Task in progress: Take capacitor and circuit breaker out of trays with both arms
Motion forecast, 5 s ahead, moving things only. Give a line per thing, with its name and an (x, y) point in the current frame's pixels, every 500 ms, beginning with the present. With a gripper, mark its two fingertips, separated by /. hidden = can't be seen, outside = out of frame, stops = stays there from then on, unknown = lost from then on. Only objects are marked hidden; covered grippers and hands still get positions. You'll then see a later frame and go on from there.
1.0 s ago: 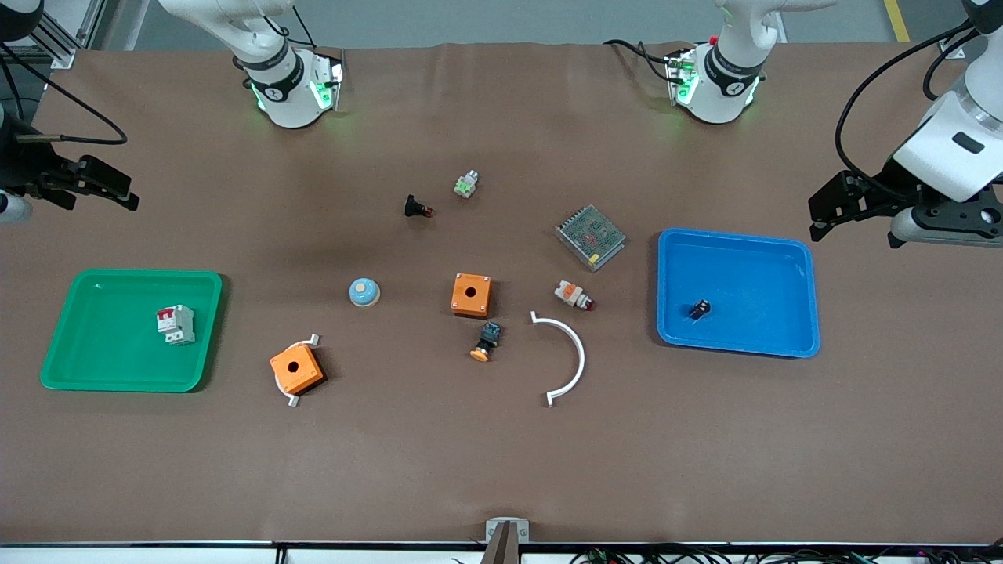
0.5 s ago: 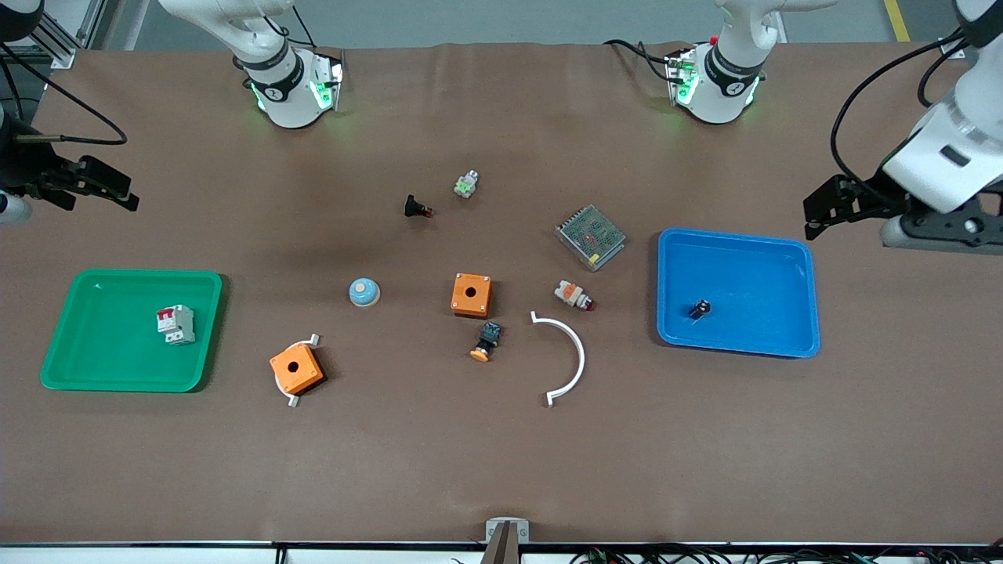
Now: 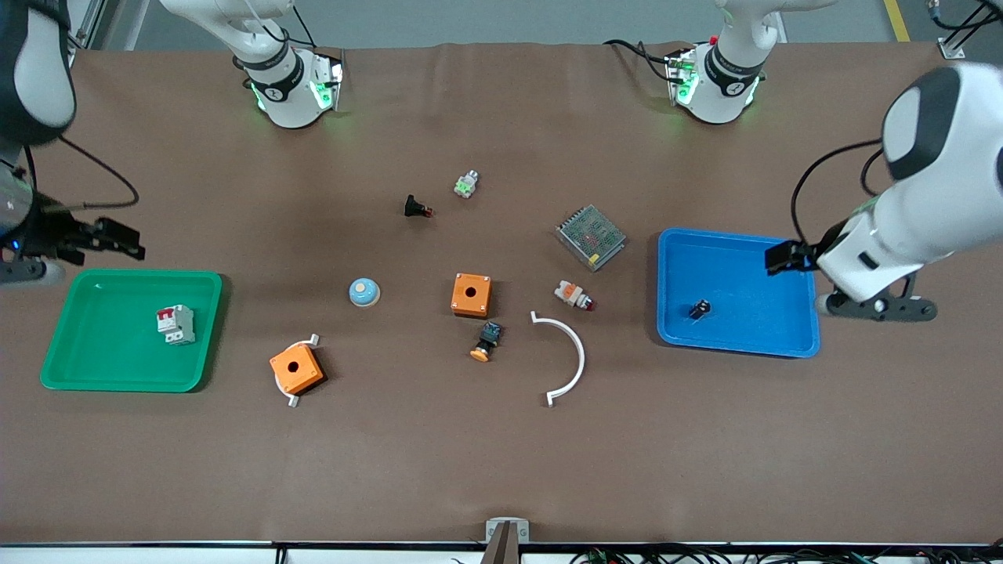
white and red circuit breaker: (176, 324) (176, 324) (176, 324) (174, 326) (173, 327) (220, 320) (310, 321) (371, 323) (388, 327) stops
robot's left gripper: (770, 272)/(827, 276) (720, 306)/(766, 310) (690, 323)/(731, 327) (680, 313)/(715, 317) (689, 309)/(706, 311) (692, 330)/(708, 332) (618, 348)/(634, 348) (543, 352)/(558, 351) (527, 356)/(542, 354) (518, 361)/(547, 358) (538, 374)/(583, 366)
robot's right gripper: (87, 263)/(142, 257) (92, 316)/(142, 306) (135, 324)/(175, 313) (161, 327)/(187, 318) (162, 333)/(180, 326) (197, 321)/(218, 317) (309, 308)/(329, 310) (372, 318)/(390, 320) (379, 325)/(396, 328) (364, 322)/(405, 329) (298, 294)/(345, 304)

